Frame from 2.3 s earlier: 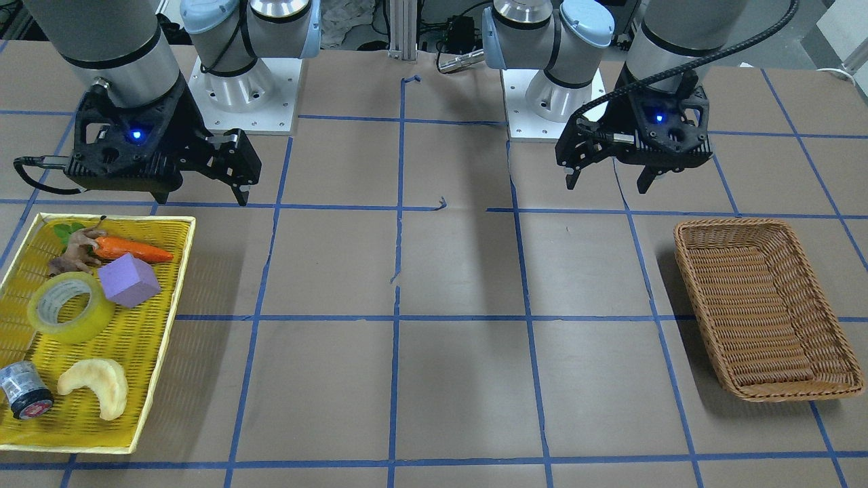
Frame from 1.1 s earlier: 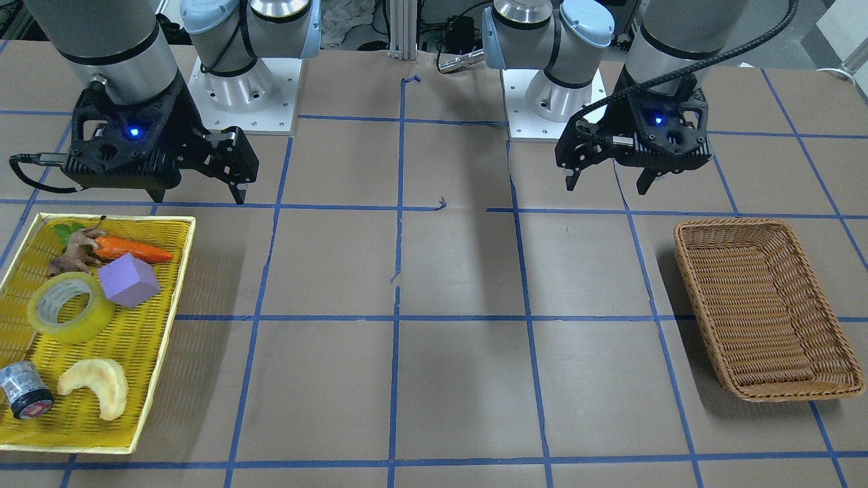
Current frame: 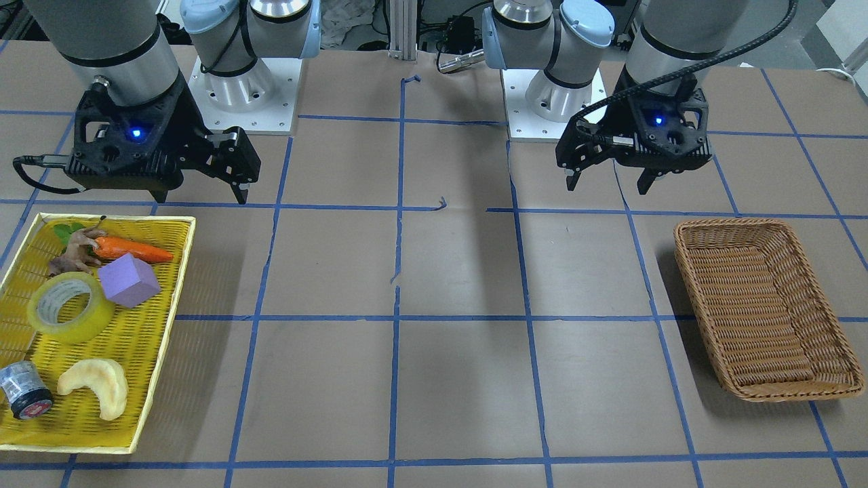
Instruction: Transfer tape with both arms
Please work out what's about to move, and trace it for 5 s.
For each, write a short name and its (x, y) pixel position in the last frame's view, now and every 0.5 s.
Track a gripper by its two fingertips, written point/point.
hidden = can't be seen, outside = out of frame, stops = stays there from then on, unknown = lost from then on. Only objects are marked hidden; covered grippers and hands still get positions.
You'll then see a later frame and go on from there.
yellow tape roll: (71, 308) (71, 308) (71, 308) (71, 308) (71, 308) (71, 308) (71, 308) (56, 315) (41, 322) (75, 348) (174, 385)
robot's right gripper: (242, 198)/(169, 197) (242, 198)/(169, 197) (236, 201)/(162, 201) (181, 218)/(105, 221) (94, 241)/(20, 255) (54, 282)/outside (66, 301)/(13, 333) (70, 312)/(44, 328) (32, 326)/(18, 333) (13, 357)/outside (171, 404)/(156, 410)

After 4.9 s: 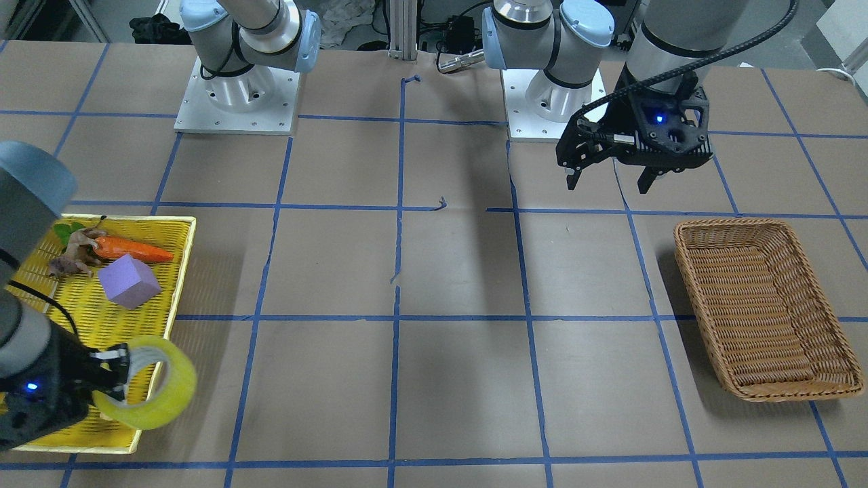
yellow tape roll: (145, 384) (248, 388) (350, 392) (383, 392) (387, 390) stops
robot's left gripper: (636, 191)/(572, 188) (635, 194)/(570, 190) (634, 195)/(569, 191) (628, 196)/(565, 193) (632, 200)/(569, 197) (640, 235)/(578, 234) (599, 328)/(541, 326) (526, 387)/(470, 383) (467, 398)/(415, 389) (447, 393)/(398, 383) (429, 394)/(410, 390)
robot's right gripper: (121, 393)/(105, 399) (275, 408)/(262, 412) (346, 398)/(333, 401) (372, 390)/(360, 393) (388, 387)/(341, 398) (348, 346)/(281, 358) (256, 243)/(185, 244) (253, 210)/(185, 210) stops

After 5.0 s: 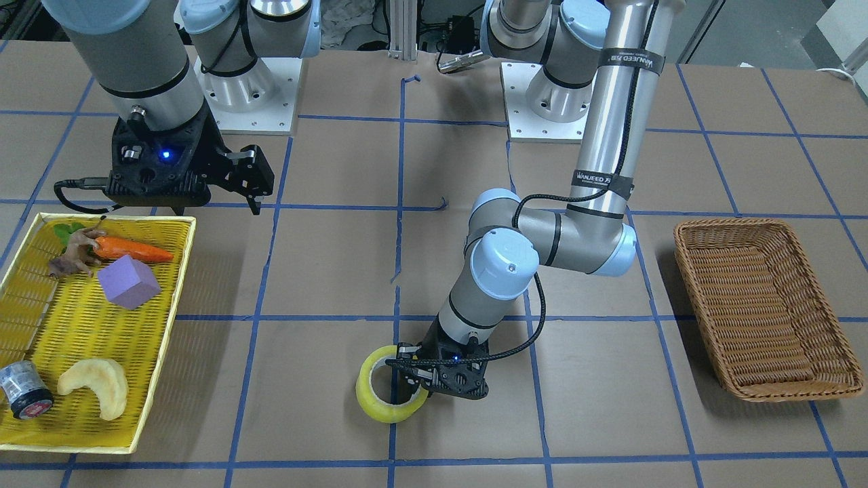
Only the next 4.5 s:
yellow tape roll: (391, 385) (493, 375) (596, 365) (709, 331) (771, 308) (780, 307) (774, 312) (768, 317) stops
robot's left gripper: (429, 394)/(410, 390) (451, 397)/(437, 395) (610, 378)/(596, 378) (755, 335)/(743, 334) (817, 307)/(806, 305) (810, 312)/(799, 311) (832, 290)/(792, 289) (840, 233)/(787, 235) (769, 217)/(704, 214) (663, 204)/(598, 200)

